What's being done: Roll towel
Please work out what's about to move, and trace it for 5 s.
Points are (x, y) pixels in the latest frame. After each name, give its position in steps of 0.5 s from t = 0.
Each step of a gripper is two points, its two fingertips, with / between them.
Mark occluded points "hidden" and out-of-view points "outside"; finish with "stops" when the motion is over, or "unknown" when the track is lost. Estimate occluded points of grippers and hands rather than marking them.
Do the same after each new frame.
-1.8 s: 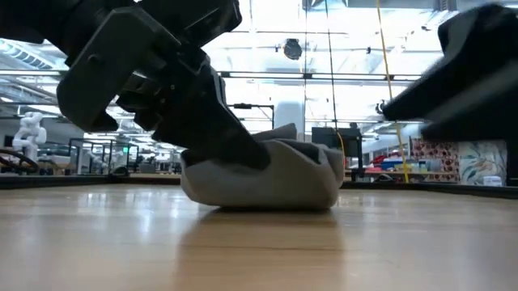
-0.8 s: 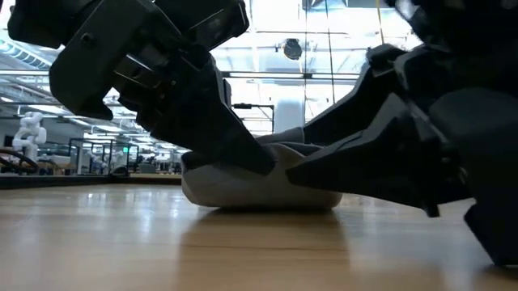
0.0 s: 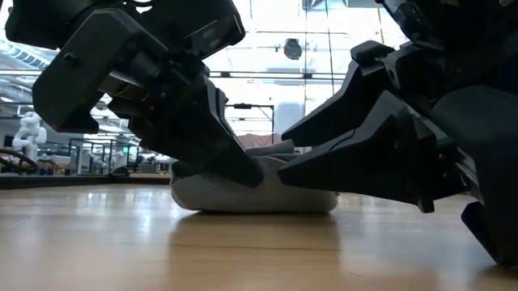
grey towel: (255, 181) (255, 183) (257, 183) (261, 181) (260, 177) (267, 174) (283, 173) (286, 172) (279, 171) (270, 174) (265, 186)
robot's left gripper: (258, 176)/(257, 177) (257, 177)/(257, 177) (232, 165)/(224, 175) (202, 135)/(190, 156) (213, 153)/(211, 179) (223, 179)/(223, 180) (246, 149)/(246, 149) (245, 153)/(245, 152) (235, 160)/(234, 159) (223, 151)/(222, 148) (212, 171)/(198, 158)
robot's right gripper: (287, 225)/(288, 184) (281, 227)/(280, 211) (284, 224)/(284, 223) (280, 185)/(280, 185) (272, 166)/(272, 166) (275, 175)/(275, 174) (384, 110)/(354, 96) (344, 199)/(336, 157) (304, 189)/(304, 179) (297, 179)/(297, 179) (296, 205)/(297, 205)

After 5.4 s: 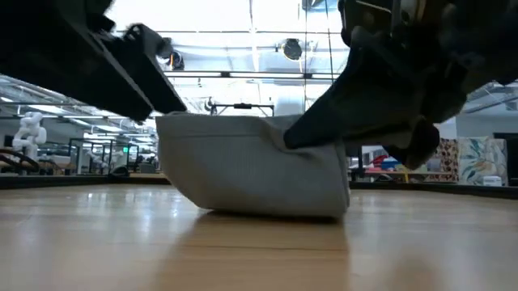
grey towel: (256, 165) (259, 154) (285, 161) (303, 172) (306, 186) (304, 194) (298, 200) (297, 200) (292, 201) (281, 201) (269, 196)
robot's left gripper: (184, 110)/(150, 109) (206, 122)/(189, 128) (223, 139)/(222, 138) (248, 155)/(247, 154) (248, 180)/(248, 178) (255, 184)/(254, 182) (254, 185)/(254, 183) (251, 158)/(241, 132) (247, 121)/(219, 134) (237, 187)/(201, 215) (227, 215)/(225, 216)
robot's right gripper: (285, 157)/(285, 157) (287, 137)/(287, 137) (323, 148)/(323, 152) (431, 110)/(385, 98) (323, 176)/(318, 158) (322, 150)/(314, 133) (313, 246)/(316, 222) (321, 254)/(325, 243) (321, 247)/(322, 247) (293, 235)/(293, 235) (279, 207)/(280, 207)

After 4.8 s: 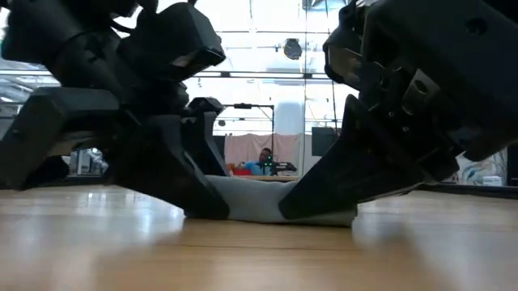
grey towel: (270, 201) (267, 189) (262, 184) (253, 188) (245, 191) (239, 194) (238, 194) (237, 195) (230, 193) (230, 194) (235, 197)
robot's left gripper: (234, 202)/(222, 216) (191, 216)/(190, 215) (199, 167)/(197, 164) (198, 177)/(196, 174) (184, 209)/(158, 178) (180, 141)/(129, 120) (193, 163)/(154, 187) (174, 206)/(166, 210) (142, 217)/(138, 215) (160, 200)/(158, 197) (173, 202)/(171, 199)
robot's right gripper: (281, 226)/(281, 226) (343, 138)/(327, 138) (312, 189)/(302, 145) (271, 236)/(276, 204) (275, 242)/(276, 240) (273, 250)/(274, 250) (271, 253)/(271, 253) (270, 255)/(271, 255) (355, 247)/(341, 226) (261, 139)/(276, 134) (254, 224)/(271, 207)

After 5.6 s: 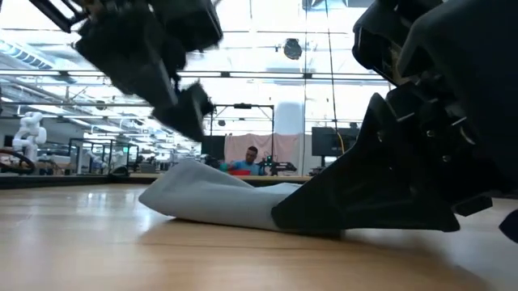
grey towel: (241, 200) (242, 203) (243, 206) (249, 205) (232, 188) (230, 185) (227, 191) (215, 193) (209, 193) (209, 193) (215, 189)
robot's left gripper: (195, 138)/(161, 107) (204, 144)/(156, 169) (211, 196)/(171, 231) (194, 221)/(191, 223) (176, 187)/(173, 183) (178, 176)/(175, 172) (186, 191)/(177, 182) (156, 167)/(124, 147) (170, 149)/(134, 167) (171, 191)/(155, 199) (147, 203)/(143, 202)
robot's right gripper: (275, 242)/(287, 234) (276, 240)/(285, 235) (274, 240)/(283, 235) (283, 185)/(290, 179) (280, 170)/(284, 148) (246, 199)/(256, 178) (264, 227)/(265, 227) (243, 245)/(243, 245) (246, 255)/(247, 255) (242, 253)/(243, 254) (261, 186)/(267, 185)

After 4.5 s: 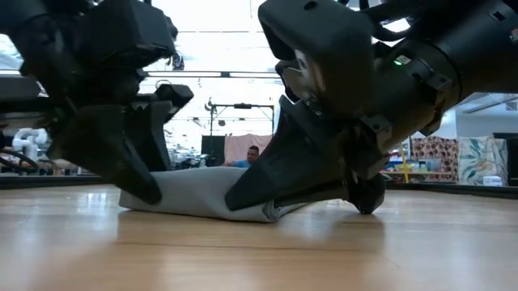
grey towel: (209, 193) (215, 189) (201, 189) (194, 194) (197, 199) (204, 198) (197, 200) (189, 201) (180, 203) (148, 197) (146, 195)
robot's left gripper: (171, 191)/(155, 199) (147, 203)/(143, 202) (140, 189)/(137, 187) (140, 188)/(137, 186) (159, 194)/(155, 191) (184, 153)/(154, 130) (163, 158)/(88, 183) (142, 207)/(114, 218) (85, 229)/(75, 231) (68, 229)/(61, 229) (104, 213)/(99, 212)
robot's right gripper: (242, 253)/(243, 254) (261, 186)/(267, 185) (199, 158)/(225, 138) (202, 188)/(227, 171) (215, 228)/(239, 209) (230, 266)/(240, 253) (219, 270)/(228, 260) (211, 265)/(221, 256) (309, 198)/(316, 189) (260, 218)/(261, 217) (265, 137)/(267, 136)

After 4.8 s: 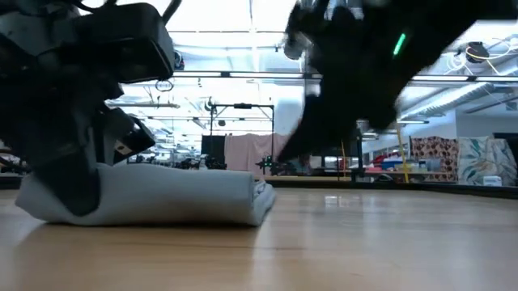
grey towel: (146, 196) (146, 195) (147, 192) (148, 189) (149, 186) (152, 189) (161, 192) (169, 192) (172, 192) (174, 190) (176, 188)
robot's left gripper: (94, 215)/(88, 214) (94, 212)/(89, 209) (109, 209)/(105, 206) (87, 204)/(36, 193) (110, 139)/(24, 147) (120, 180)/(96, 191) (109, 203)/(105, 204) (97, 201)/(92, 200) (121, 203)/(119, 202) (123, 202)/(121, 200) (134, 204)/(120, 199)
robot's right gripper: (277, 174)/(279, 172) (196, 178)/(220, 165) (181, 239)/(201, 227) (187, 254)/(194, 253) (191, 256)/(196, 256) (188, 260)/(195, 261) (235, 186)/(244, 180) (189, 175)/(210, 152) (155, 168)/(175, 149) (182, 210)/(202, 182) (200, 244)/(222, 223)

